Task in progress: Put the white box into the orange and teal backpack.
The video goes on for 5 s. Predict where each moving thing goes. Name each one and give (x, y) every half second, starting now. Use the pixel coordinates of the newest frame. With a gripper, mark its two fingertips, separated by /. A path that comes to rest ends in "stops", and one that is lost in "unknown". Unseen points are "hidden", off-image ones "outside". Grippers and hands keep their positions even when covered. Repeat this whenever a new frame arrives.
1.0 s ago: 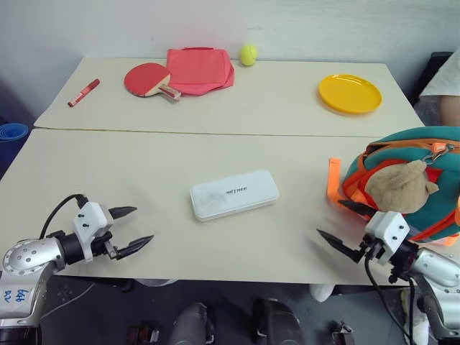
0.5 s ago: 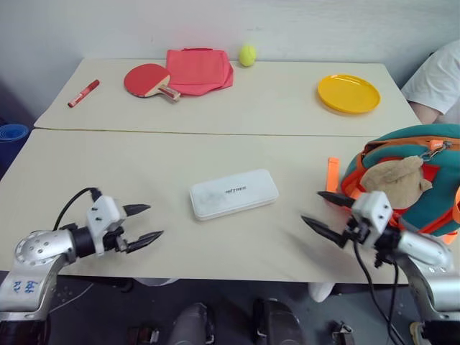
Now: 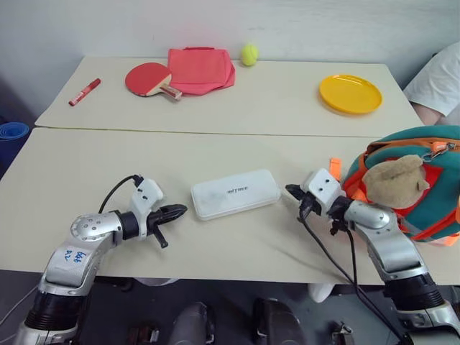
white box: (234, 195) (233, 202) (233, 213) (239, 225) (238, 225) (236, 223) (233, 223) (235, 203) (228, 207) (215, 193) (201, 178)
orange and teal backpack: (415, 183) (415, 183) (415, 183) (415, 183) (417, 184) (421, 189) (420, 188) (421, 190) (418, 188) (407, 181) (395, 174)
beige plush keychain: (395, 183) (395, 183) (395, 183) (395, 183) (397, 184) (404, 187) (402, 187) (405, 189) (400, 186) (371, 167) (341, 149)
left gripper: (186, 207)/(188, 209) (187, 206)/(188, 209) (184, 211)/(185, 215) (180, 221)/(184, 229) (198, 217)/(193, 220) (214, 215)/(208, 220) (223, 221)/(217, 224) (222, 206)/(217, 209) (211, 216)/(207, 211) (200, 203)/(196, 198) (189, 189)/(185, 185)
right gripper: (286, 185)/(285, 188) (281, 198)/(280, 201) (282, 215)/(281, 218) (295, 229)/(294, 232) (294, 229)/(293, 231) (284, 226)/(283, 228) (280, 225)/(280, 228) (303, 236)/(298, 246) (432, 261)/(395, 272) (381, 227)/(360, 235) (331, 194)/(324, 198)

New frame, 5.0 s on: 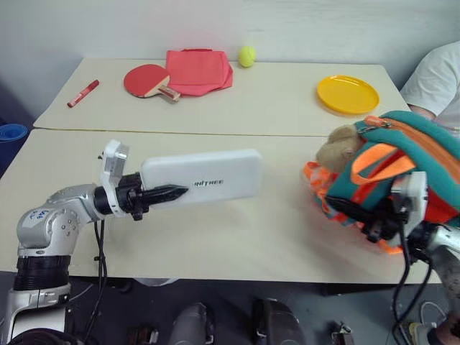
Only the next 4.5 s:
white box: (201, 178) (181, 157) (175, 139) (226, 163) (298, 172) hidden hidden hidden hidden hidden
orange and teal backpack: (395, 174) (348, 177) (330, 187) (335, 193) (339, 183) (333, 178) (333, 176) (334, 177) (332, 181) (329, 184)
beige plush keychain: (341, 149) (280, 159) (274, 190) (290, 214) (265, 188) (256, 176) (257, 167) (256, 164) (239, 179) (222, 194)
left gripper: (189, 189)/(185, 185) (170, 168)/(167, 165) (161, 155)/(158, 151) (206, 176)/(203, 165) (282, 180)/(280, 170) (276, 187)/(277, 166) (246, 186)/(244, 150) (259, 187)/(253, 149) (241, 198)/(236, 168) (223, 210)/(218, 188)
right gripper: (331, 194)/(324, 198) (286, 204)/(280, 208) (313, 226)/(308, 231) (321, 229)/(316, 233) (310, 216)/(305, 220) (299, 210)/(294, 213) (301, 208)/(296, 211) (302, 210)/(297, 213) (303, 208)/(298, 211) (304, 206)/(299, 210)

